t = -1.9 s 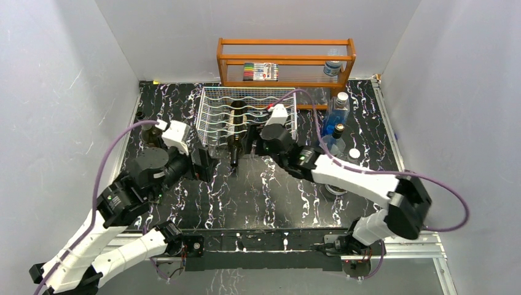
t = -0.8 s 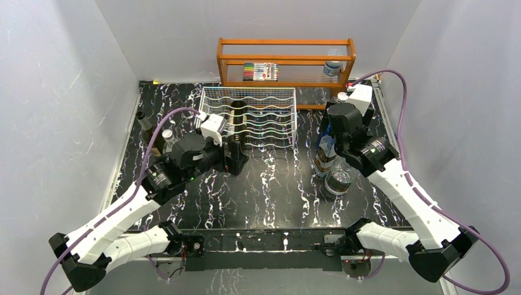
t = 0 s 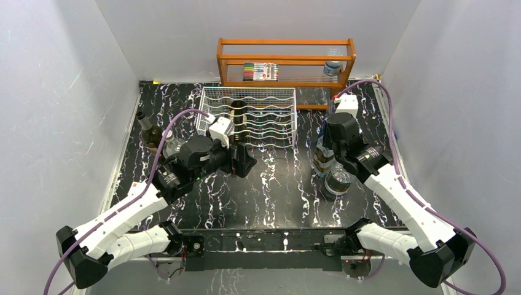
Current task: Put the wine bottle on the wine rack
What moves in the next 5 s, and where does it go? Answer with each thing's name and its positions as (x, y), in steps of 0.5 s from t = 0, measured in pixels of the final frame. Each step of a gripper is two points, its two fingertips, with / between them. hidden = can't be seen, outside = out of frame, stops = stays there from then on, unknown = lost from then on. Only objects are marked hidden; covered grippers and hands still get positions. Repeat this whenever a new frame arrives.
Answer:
clear bottle with black and gold label: (326, 153) (303, 161) (285, 172) (282, 174) (280, 175) (280, 174) (280, 173) (279, 171) (276, 161) (275, 154) (273, 158)
robot's left gripper: (234, 150)/(256, 160) (241, 156)/(261, 168) (248, 167)/(265, 182) (260, 174)/(273, 190) (267, 179)/(278, 197) (268, 181)/(277, 195) (271, 180)/(278, 192) (263, 173)/(270, 187) (259, 148)/(264, 165) (257, 144)/(257, 159) (258, 146)/(257, 160)
robot's right gripper: (328, 133)/(337, 133) (308, 138)/(317, 138) (295, 147)/(303, 147) (294, 150)/(301, 151) (293, 151)/(300, 152) (292, 152)/(299, 154) (292, 152)/(299, 154) (296, 149)/(309, 151) (301, 135)/(318, 132) (286, 153)/(304, 143) (276, 166)/(289, 156)

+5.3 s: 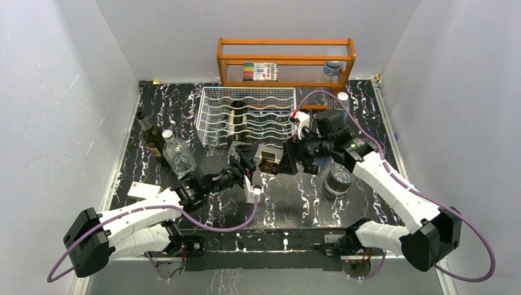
clear bottle with black and gold label: (272, 161) (271, 163) (270, 165) (269, 165) (273, 165) (281, 168) (286, 171) (284, 170) (276, 162) (272, 159) (271, 154)
robot's left gripper: (258, 146)/(257, 159) (258, 149)/(257, 163) (258, 150)/(255, 164) (258, 150)/(255, 163) (258, 149)/(256, 163) (257, 144)/(257, 168) (250, 144)/(255, 170) (230, 130)/(253, 149) (218, 135)/(244, 148) stops
robot's right gripper: (276, 170)/(288, 160) (276, 176)/(287, 167) (273, 182)/(285, 171) (270, 180)/(283, 168) (271, 178)/(281, 168) (274, 175)/(285, 166) (285, 179)/(299, 172) (287, 185)/(303, 179) (273, 176)/(289, 171) (272, 170)/(289, 165) (269, 166)/(286, 163)

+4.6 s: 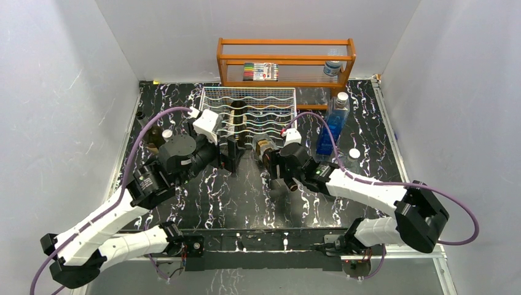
clear bottle with black and gold label: (272, 158) (270, 153) (265, 142) (259, 134) stops
robot's left gripper: (219, 136)/(245, 148) (215, 127)/(242, 139) (214, 123)/(240, 137) (210, 122)/(237, 137) (206, 122)/(233, 137) (208, 122)/(235, 137) (208, 122)/(235, 136) (208, 128)/(234, 142) (224, 156)/(247, 169) (227, 157)/(252, 164) (241, 148)/(264, 159)
robot's right gripper: (270, 168)/(286, 164) (268, 162)/(285, 158) (262, 149)/(278, 147) (255, 138)/(271, 136) (253, 136)/(270, 137) (252, 136)/(268, 138) (249, 133)/(269, 135) (256, 122)/(276, 121) (284, 102)/(309, 103) (324, 89)/(351, 95) (330, 102)/(356, 107)

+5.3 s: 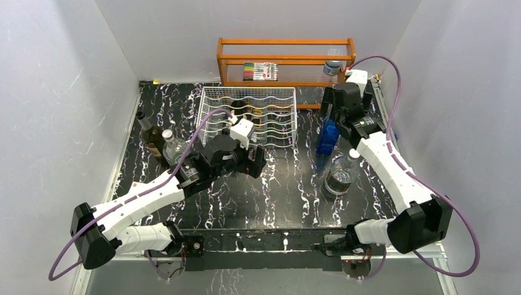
tall blue square bottle: (333, 125) (331, 127) (314, 144) (299, 155) (286, 159) (283, 161) (283, 168) (283, 167) (280, 159) (275, 159) (270, 165)
robot's left gripper: (243, 149)/(265, 161) (246, 145)/(268, 158) (247, 147)/(268, 160) (260, 160)/(276, 177) (271, 159)/(285, 177) (273, 161)/(284, 180) (274, 172)/(282, 188) (274, 171)/(280, 185) (255, 153)/(262, 169) (245, 150)/(248, 165) (252, 147)/(252, 160)
robot's right gripper: (328, 108)/(353, 112) (326, 114)/(344, 116) (312, 131)/(329, 130) (301, 143)/(315, 142) (293, 143)/(305, 143) (293, 148)/(304, 147) (294, 152)/(304, 154) (295, 153)/(305, 154) (295, 151)/(307, 147) (298, 149)/(313, 139) (289, 161)/(301, 153)

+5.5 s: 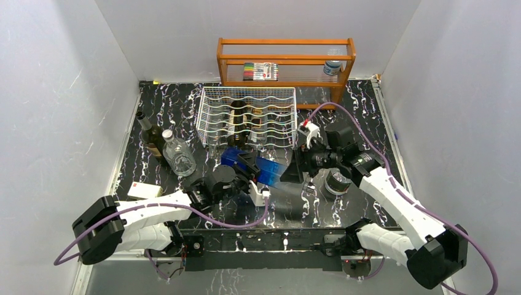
tall blue square bottle: (265, 170) (263, 174) (261, 178) (262, 179) (264, 179) (284, 175) (286, 175) (288, 173) (288, 169) (287, 164) (287, 159)
robot's left gripper: (255, 153)/(254, 166) (256, 158)/(253, 170) (254, 162)/(251, 174) (253, 163)/(250, 176) (252, 163)/(250, 176) (253, 150)/(255, 173) (250, 141)/(259, 165) (244, 131)/(262, 155) (240, 119)/(265, 138) (232, 129)/(258, 143) (223, 129)/(250, 141)
robot's right gripper: (280, 178)/(291, 170) (273, 188)/(285, 179) (270, 195)/(282, 185) (270, 199)/(280, 190) (268, 199)/(277, 190) (274, 194)/(285, 185) (290, 194)/(304, 187) (289, 193)/(305, 188) (288, 186)/(303, 183) (285, 179)/(301, 178) (283, 176)/(299, 175)

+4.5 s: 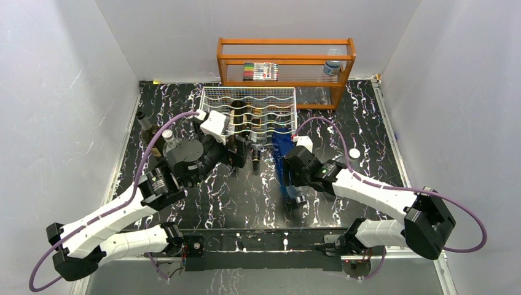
tall blue square bottle: (287, 165) (287, 159) (285, 149) (284, 143) (282, 138) stops
robot's left gripper: (224, 128)/(251, 141) (223, 131)/(249, 143) (220, 133)/(247, 144) (218, 134)/(245, 145) (218, 134)/(245, 146) (219, 135)/(245, 147) (219, 135)/(245, 147) (217, 136)/(244, 149) (214, 139)/(240, 151) (221, 145)/(246, 157) (231, 147)/(255, 159)
robot's right gripper: (285, 178)/(301, 176) (281, 173)/(297, 172) (279, 157)/(294, 158) (278, 152)/(293, 153) (276, 147)/(291, 148) (277, 145)/(291, 147) (273, 144)/(291, 146) (274, 132)/(293, 135) (300, 121)/(323, 122) (333, 127)/(359, 132) (344, 151)/(359, 156)

